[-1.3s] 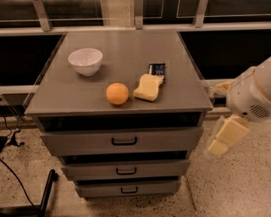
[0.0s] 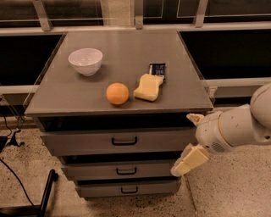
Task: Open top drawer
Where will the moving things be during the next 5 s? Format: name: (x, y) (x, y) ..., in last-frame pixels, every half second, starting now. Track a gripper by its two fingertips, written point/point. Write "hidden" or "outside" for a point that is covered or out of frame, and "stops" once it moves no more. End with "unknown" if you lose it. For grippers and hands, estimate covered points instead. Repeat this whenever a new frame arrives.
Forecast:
robot gripper with yellow fingers: (187, 116)/(174, 173) (184, 117)/(174, 173) (181, 118)/(173, 173) (176, 119)/(172, 174) (172, 121)/(171, 175) (170, 122)/(171, 175) (169, 122)/(170, 173) (168, 122)/(168, 172) (167, 122)/(168, 172) (168, 124)/(168, 174) (169, 125)/(169, 176)

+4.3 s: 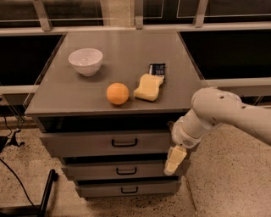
gray top drawer: (122, 136) (122, 138) (122, 141) (122, 142) (122, 143) (122, 143) (122, 143) (122, 144) (122, 145) (122, 145) (121, 147)
robot gripper with yellow fingers: (168, 123)/(168, 173) (169, 125)/(169, 175) (171, 128)/(170, 178) (171, 130)/(170, 182) (169, 132)/(170, 184) (168, 131)/(169, 180) (169, 130)/(170, 177) (171, 132)/(172, 178) (173, 134)/(174, 181) (174, 136)/(176, 184) (175, 138)/(179, 187)

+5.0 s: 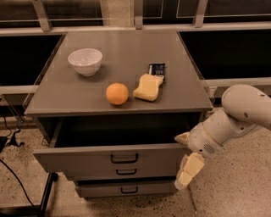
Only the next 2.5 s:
gray top drawer: (121, 147) (121, 149) (121, 152) (121, 154) (121, 157) (121, 159)
robot gripper with yellow fingers: (175, 138)/(179, 187) (176, 142)/(182, 191) (178, 146)/(186, 196) (180, 150)/(189, 199) (179, 155)/(192, 201) (178, 159)/(193, 202)

